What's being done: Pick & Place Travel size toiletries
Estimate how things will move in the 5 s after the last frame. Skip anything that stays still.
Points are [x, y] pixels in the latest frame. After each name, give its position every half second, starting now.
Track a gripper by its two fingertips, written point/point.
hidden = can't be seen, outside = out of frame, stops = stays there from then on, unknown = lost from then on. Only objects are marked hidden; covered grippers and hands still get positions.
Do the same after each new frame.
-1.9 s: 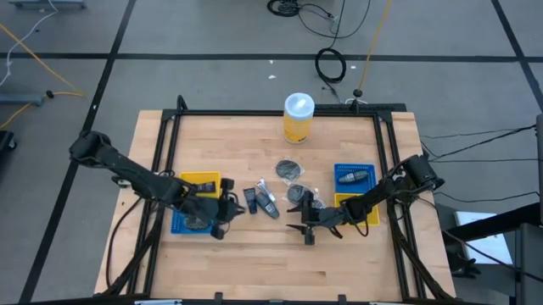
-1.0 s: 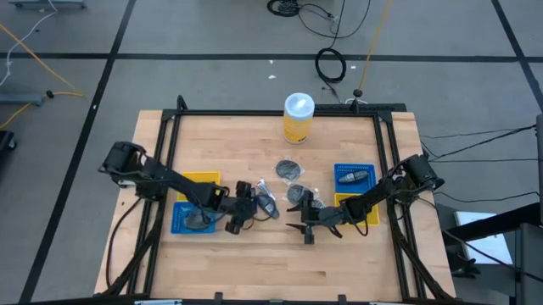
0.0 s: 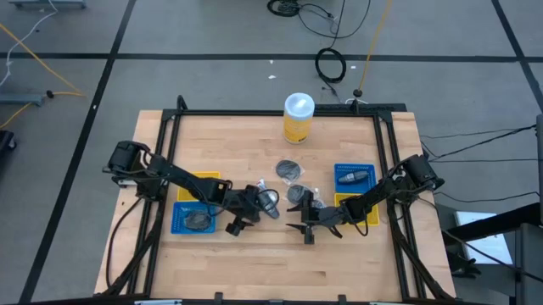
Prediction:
yellow plastic basket: [199, 186] [199, 186] [199, 186] [199, 186] [199, 186] [197, 186] [197, 186] [197, 186] [189, 186] stops
robot's left gripper: [261, 211]/[254, 225] [261, 216]/[256, 225] [258, 223]/[255, 229] [257, 226]/[255, 232] [254, 214]/[251, 220] [233, 192]/[232, 198] [237, 190]/[235, 196] [213, 181]/[212, 187] [208, 183]/[208, 190] [199, 176]/[202, 183] [197, 176]/[199, 186]

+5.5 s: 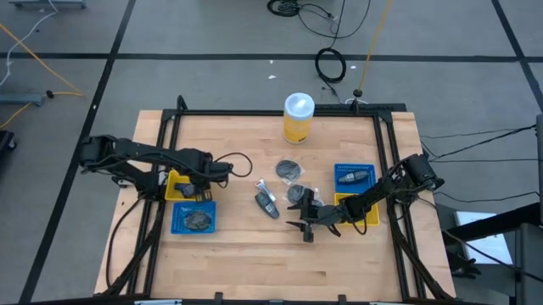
gray bottle with blue label: [267, 205] [267, 205] [267, 205] [267, 205] [267, 205] [270, 207] [273, 209] [292, 211] [316, 213] hidden hidden
yellow plastic basket: [187, 186] [196, 186] stops
robot's left gripper: [200, 178]/[201, 184] [209, 180]/[210, 185] [226, 183]/[226, 187] [256, 192]/[256, 198] [253, 184]/[254, 189] [259, 194]/[259, 199] [262, 206]/[261, 211] stops
robot's right gripper: [285, 222]/[286, 210] [285, 222]/[286, 210] [289, 223]/[289, 210] [278, 228]/[279, 214] [266, 221]/[272, 206] [268, 217]/[274, 205] [268, 214]/[274, 202] [277, 223]/[280, 213] [336, 195]/[341, 184] [360, 184]/[364, 174] [353, 189]/[355, 177]

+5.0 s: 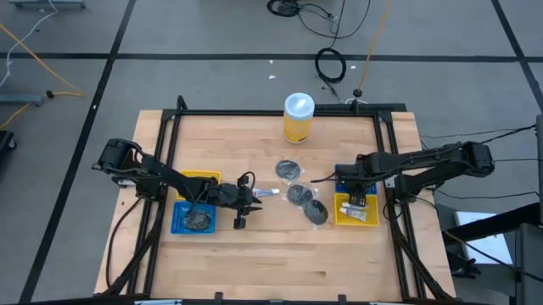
black disc in clear wrapper: [316, 212] [316, 212] [316, 212] hidden hidden hidden hidden [286, 230] [279, 246] stops
black disc in clear wrapper: [299, 195] [299, 195] [299, 195] [299, 195] [299, 195] [296, 199] [294, 203] stops
robot's left gripper: [263, 203]/[263, 208] [263, 203]/[263, 208] [263, 203]/[263, 208] [265, 206]/[264, 211] [264, 206]/[264, 211] [264, 206]/[264, 211] [265, 208]/[264, 213] [266, 224]/[264, 230] [274, 220]/[267, 239] [275, 240]/[268, 252] [272, 238]/[269, 243]
robot's right gripper: [353, 189]/[355, 177] [352, 187]/[355, 174] [331, 188]/[335, 177] [296, 222]/[296, 210] [303, 217]/[304, 204] [305, 217]/[307, 209] [303, 220]/[303, 220] [286, 231]/[286, 231] [281, 234]/[281, 234] [291, 246]/[289, 240] [291, 250]/[283, 238]

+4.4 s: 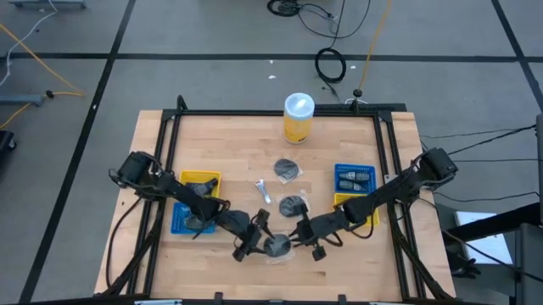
black disc in clear wrapper: [277, 247] [277, 247] [277, 242] [277, 235] [274, 230] [270, 233] [269, 234] [236, 230] hidden hidden [199, 219]
robot's left gripper: [275, 239]/[267, 253] [272, 237]/[269, 244] [273, 235]/[272, 237] [277, 233]/[275, 238] [277, 224]/[270, 242] [273, 229]/[268, 243] [271, 231]/[270, 235] [242, 230]/[242, 232] [194, 217]/[195, 218] [199, 221]/[200, 224] [195, 224]/[196, 231]
robot's right gripper: [289, 241]/[288, 238] [292, 250]/[285, 238] [283, 245]/[278, 236] [281, 239]/[281, 238] [281, 236]/[281, 236] [277, 237]/[277, 237] [277, 237]/[277, 235] [286, 236]/[287, 226] [291, 233]/[292, 224] stops

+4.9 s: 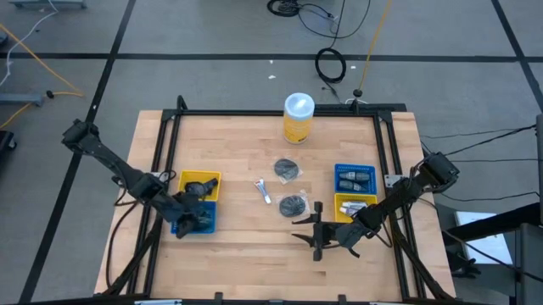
small white toothpaste tube: [263, 191] [263, 191] [263, 191] [263, 191] [262, 192] [264, 199] [302, 213] [345, 209] hidden hidden hidden
robot's left gripper: [198, 222]/[199, 228] [196, 196]/[199, 206] [225, 190]/[227, 204] [245, 192]/[248, 204] [246, 193]/[249, 205] [246, 194]/[249, 207] [246, 195]/[249, 208] [246, 195]/[249, 208] [247, 194]/[250, 206] [248, 196]/[250, 209] [252, 203]/[252, 217]
robot's right gripper: [291, 233]/[292, 224] [291, 233]/[292, 223] [289, 227]/[290, 218] [270, 207]/[275, 192] [259, 199]/[265, 188] [264, 197]/[265, 194] [297, 220]/[297, 216] [360, 216]/[362, 213] [356, 213]/[357, 208] [354, 218]/[357, 209] [318, 219]/[317, 210]

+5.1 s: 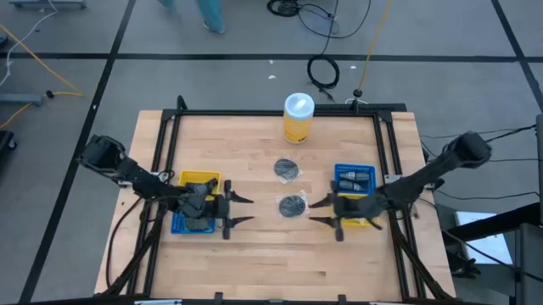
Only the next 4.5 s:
black disc in clear wrapper: [292, 206] [292, 206] [292, 206] [291, 205] [288, 201] [287, 200] [286, 202] [286, 204] [283, 207] [248, 215]
robot's left gripper: [254, 203]/[254, 217] [273, 210]/[271, 223] [283, 215]/[280, 226] [281, 213]/[281, 213] [279, 213]/[279, 215] [278, 200]/[275, 211] [284, 204]/[278, 220] [287, 198]/[284, 211] [284, 206]/[284, 207] [253, 220]/[253, 220]
robot's right gripper: [311, 218]/[310, 208] [299, 208]/[301, 196] [301, 205]/[306, 196] [293, 208]/[297, 199] [292, 203]/[292, 202] [289, 203]/[289, 202] [290, 206]/[290, 205] [289, 207]/[290, 205] [290, 213]/[291, 207] [297, 229]/[297, 214]

